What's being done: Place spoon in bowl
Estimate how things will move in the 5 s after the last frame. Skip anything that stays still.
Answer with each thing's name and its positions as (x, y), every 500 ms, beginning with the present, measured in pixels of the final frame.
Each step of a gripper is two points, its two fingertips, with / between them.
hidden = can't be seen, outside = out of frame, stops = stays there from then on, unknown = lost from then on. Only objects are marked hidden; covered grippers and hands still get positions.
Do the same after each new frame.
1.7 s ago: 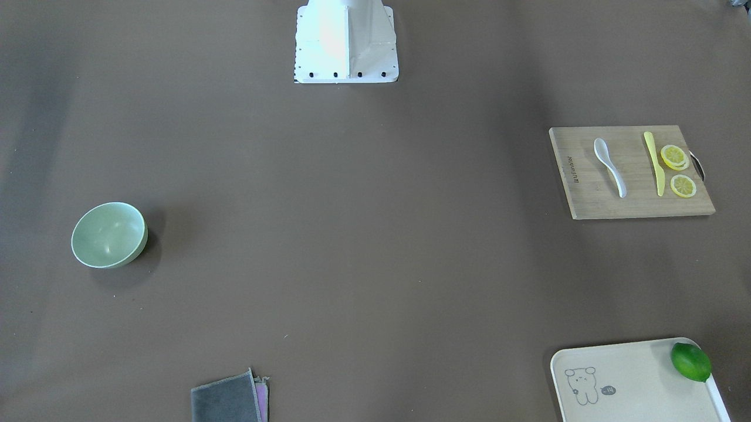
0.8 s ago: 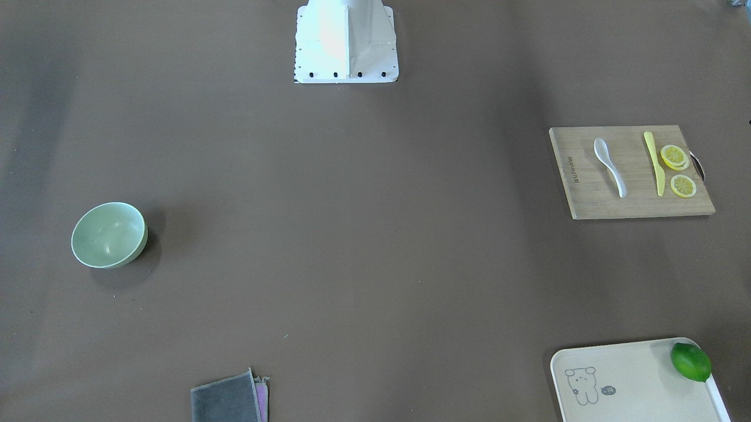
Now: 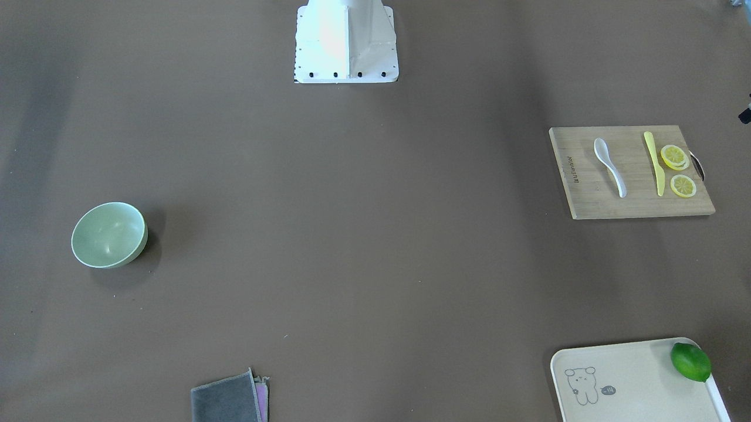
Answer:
light green bowl: (109, 236) (109, 236) (109, 236) (109, 236) (109, 236) (109, 236) (109, 236) (114, 234) (132, 230) (169, 219) (251, 191)
robot's left gripper: outside/(742, 122) outside/(741, 123) outside/(745, 128) outside/(745, 135) (737, 153)/(698, 144) (688, 168)/(649, 163) (679, 171)/(640, 167) (679, 170)/(639, 166) (677, 171)/(639, 167) (653, 168)/(618, 168) (644, 159)/(612, 161)
robot's right gripper: outside outside outside outside outside (23, 200)/outside (87, 220)/(48, 222) (95, 229)/(63, 230) (92, 231)/(84, 231) (154, 222)/(152, 222) (271, 183)/(270, 183)

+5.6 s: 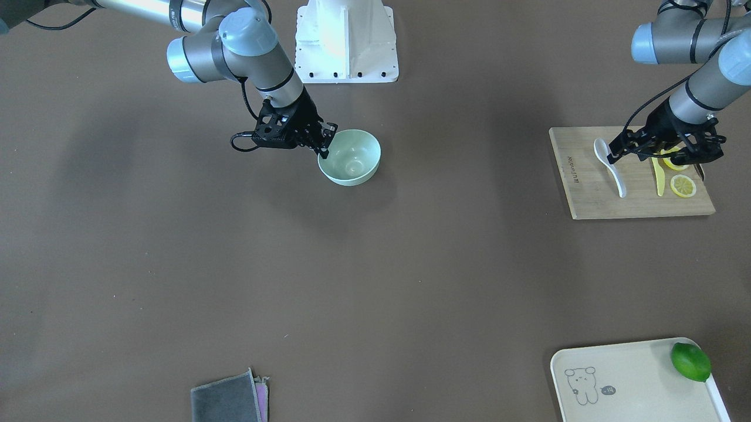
white spoon: (610, 166) (608, 167) (605, 168) (602, 169) (579, 160) (527, 156) (450, 155) (373, 155) (370, 158) stops
robot's left gripper: (639, 158)/(610, 160) (633, 164)/(608, 166) (626, 171)/(605, 172) (604, 176)/(599, 177) (590, 172)/(588, 172) (529, 168)/(526, 168) (427, 157)/(424, 157) (378, 148)/(374, 148) (415, 143)/(380, 148) (471, 143)/(429, 146) (625, 147)/(577, 142)
robot's right gripper: (325, 157)/(324, 156) (331, 152)/(328, 152) (341, 153)/(317, 152) (342, 156)/(307, 154) (340, 159)/(305, 157) (284, 174)/(248, 169) (167, 181)/(128, 180) (115, 179)/(75, 180) (106, 179)/(66, 180) (70, 180)/(29, 181) outside

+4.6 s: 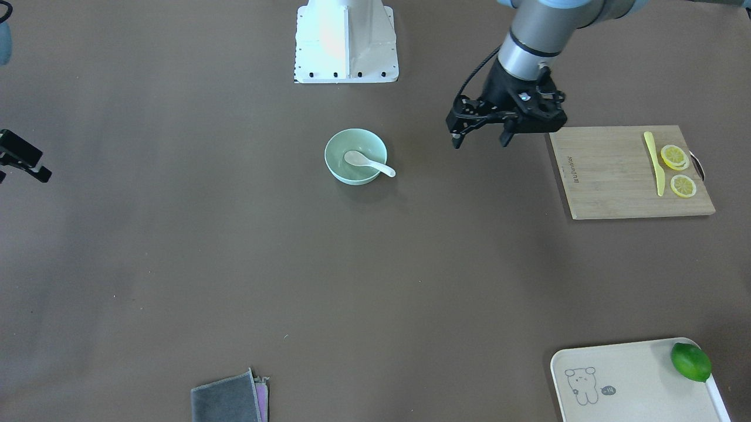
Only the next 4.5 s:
robot's left gripper: (498, 144)/(455, 145) (673, 149)/(623, 141) outside outside outside outside outside stops
robot's right gripper: (48, 178)/(5, 180) outside outside outside outside outside stops

